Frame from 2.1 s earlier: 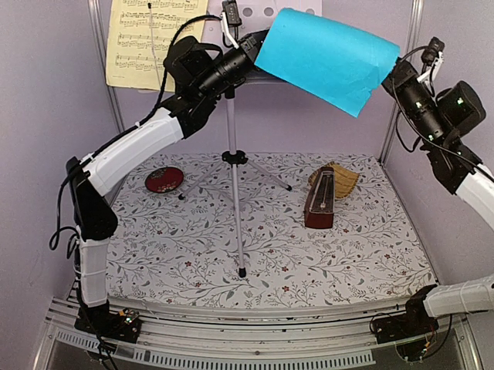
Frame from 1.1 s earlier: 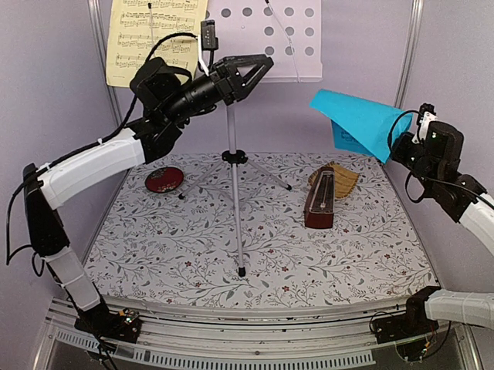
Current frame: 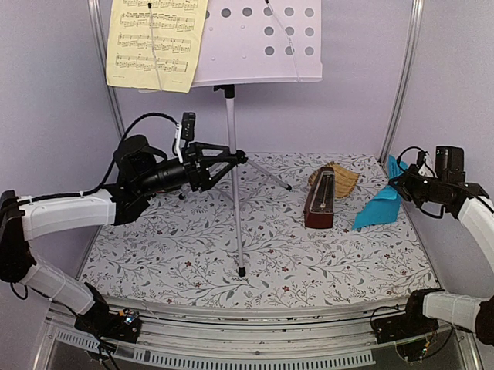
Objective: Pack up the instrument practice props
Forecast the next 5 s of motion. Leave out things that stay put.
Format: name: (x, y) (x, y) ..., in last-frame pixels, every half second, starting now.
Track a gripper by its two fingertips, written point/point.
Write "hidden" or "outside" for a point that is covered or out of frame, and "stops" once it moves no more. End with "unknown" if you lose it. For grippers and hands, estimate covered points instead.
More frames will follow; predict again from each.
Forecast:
blue sheet music: (384, 199) (370, 218) (363, 229) (364, 232) stops
yellow sheet music: (154, 43) (154, 43) (154, 43) (154, 43) (154, 43) (156, 43) (159, 44) (168, 44) stops
white tripod music stand: (231, 104) (231, 104) (231, 104) (231, 104) (231, 104) (232, 104) (235, 104) (241, 101) stops
robot's left gripper: (228, 149)/(235, 160) (216, 151)/(223, 161) (207, 170)/(214, 176) (222, 185)/(228, 183) (233, 185)/(239, 183) (241, 187)/(242, 187) (246, 190)/(248, 189) (255, 180)/(257, 180) (226, 176)/(240, 171) (136, 141)/(149, 137) (140, 126)/(144, 126)
robot's right gripper: (390, 182)/(390, 182) (383, 235)/(383, 235) (381, 236)/(384, 242) (400, 202)/(414, 228) (398, 173)/(413, 195) (373, 168)/(387, 184) (357, 165)/(372, 177) (343, 161)/(360, 169) (326, 148)/(342, 151) (257, 106)/(270, 104) (222, 53)/(234, 56)

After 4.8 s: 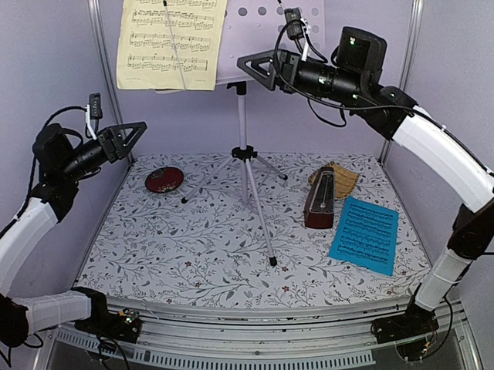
yellow sheet music: (171, 44) (171, 44) (171, 44) (171, 44) (171, 44) (175, 45) (184, 50) stops
robot's left gripper: (138, 126)/(145, 125) (133, 116)/(136, 119) (149, 130)/(153, 133) (216, 133)/(220, 141) (240, 126)/(243, 135) (253, 131)/(253, 133) (252, 134)/(255, 136) (243, 131)/(258, 140) (159, 142)/(172, 147) (126, 93)/(125, 103) (155, 83)/(154, 86)
robot's right gripper: (239, 63)/(252, 65) (218, 59)/(229, 63) (227, 89)/(242, 87) (275, 101)/(295, 98) (299, 116)/(321, 115) (303, 120)/(326, 119) (306, 126)/(329, 126) (302, 128)/(325, 127) (244, 74)/(264, 73) (206, 57)/(220, 55) (193, 50)/(201, 49)

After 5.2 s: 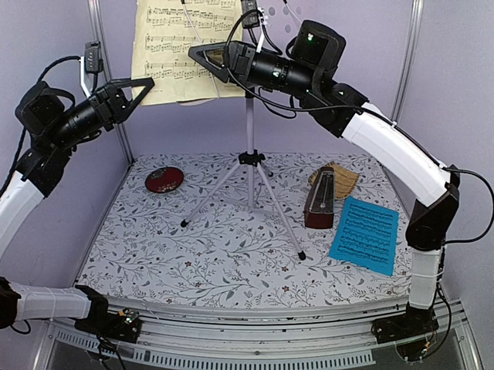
yellow sheet music: (188, 50) (178, 52) (77, 50) (108, 111) (169, 167) (194, 211) (221, 229) (264, 198) (286, 181) (294, 180) (299, 188)
robot's left gripper: (153, 80)/(153, 81) (145, 81)/(145, 81) (74, 102)/(74, 102) (87, 142)/(87, 142) (143, 191)/(143, 191) (181, 222)/(181, 222) (228, 230)/(228, 230) (277, 215)/(277, 215) (298, 202)/(298, 202) (308, 196)/(308, 196) (312, 200)/(312, 200)
robot's right gripper: (191, 51)/(197, 51) (194, 48)/(194, 48) (195, 47)/(195, 47) (193, 48)/(198, 48) (219, 46)/(237, 42) (289, 96)/(312, 95) (296, 193)/(316, 200) (315, 202)/(327, 217) (319, 210)/(322, 232) (323, 198)/(317, 223) (333, 192)/(321, 218)

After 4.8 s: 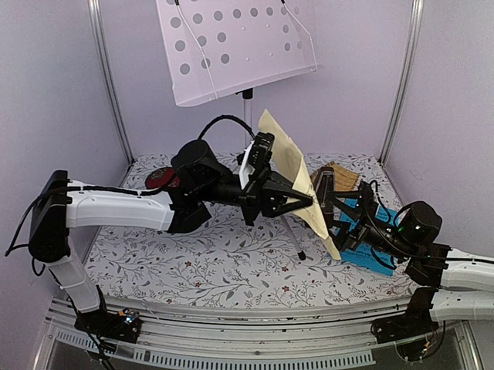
yellow sheet music: (297, 180) (303, 205) (282, 224) (272, 217) (262, 210) (259, 204) (259, 204) (263, 203) (310, 228) (339, 236) (356, 235)
robot's left gripper: (312, 200)/(312, 200) (297, 224)/(297, 224) (251, 246)/(251, 246) (239, 236)/(239, 236) (236, 229)/(236, 229) (235, 224)/(235, 224) (232, 224)/(232, 224) (232, 225)/(232, 231) (210, 205)/(217, 216) (198, 202)/(210, 214) (192, 202)/(206, 213)
robot's right gripper: (327, 195)/(318, 221) (335, 197)/(328, 219) (304, 223)/(316, 237) (287, 230)/(302, 241) (274, 228)/(285, 242) (270, 221)/(274, 236) (277, 220)/(277, 225) (286, 219)/(286, 219) (345, 239)/(345, 239) (380, 236)/(380, 236) (384, 238)/(384, 239)

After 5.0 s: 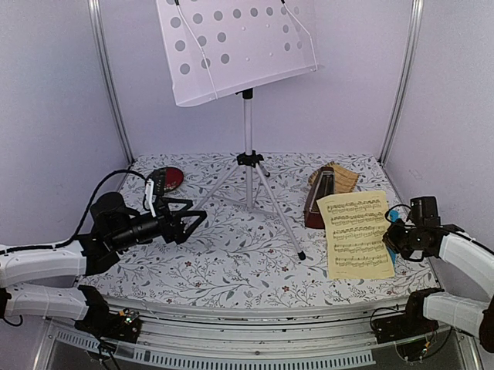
yellow sheet music: (357, 235) (364, 239) (366, 240) (365, 239) stops
white tripod music stand: (246, 104) (246, 104) (246, 104) (246, 104) (246, 104) (246, 104) (246, 104) (245, 105) (240, 108) (235, 112) (233, 113)
robot's left gripper: (192, 203)/(206, 213) (191, 202)/(205, 213) (190, 202)/(204, 212) (189, 201)/(204, 212) (197, 206)/(209, 213) (253, 204)/(266, 205) (262, 194)/(274, 191) (274, 195)/(277, 194) (262, 206)/(264, 206) (247, 220)/(248, 220) (238, 210)/(245, 218)
robot's right gripper: (385, 239)/(385, 239) (390, 247)/(390, 247) (391, 255)/(392, 255) (382, 255)/(382, 255) (385, 224)/(396, 239) (394, 193)/(413, 212) (388, 190)/(405, 208) (382, 190)/(397, 207) (369, 187)/(383, 202) (317, 175)/(331, 184) (265, 166)/(274, 172)

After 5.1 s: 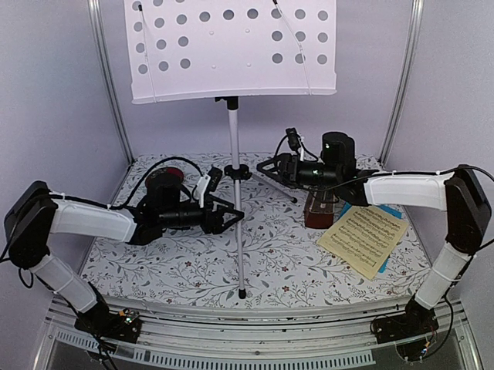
robot's left gripper: (234, 207)/(243, 216) (238, 208)/(244, 212) (240, 209)/(243, 211) (240, 209)/(243, 211) (239, 208)/(242, 209) (238, 207)/(241, 209) (236, 207)/(240, 209) (226, 201)/(238, 208) (222, 199)/(235, 207) stops
robot's right gripper: (258, 168)/(266, 173) (247, 175)/(251, 179) (246, 175)/(249, 179) (249, 174)/(249, 174) (246, 173)/(247, 172) (246, 174)/(247, 171) (253, 176)/(260, 158) (277, 160)/(303, 146) (254, 161)/(262, 173) (245, 168)/(251, 184) (244, 173)/(244, 174)

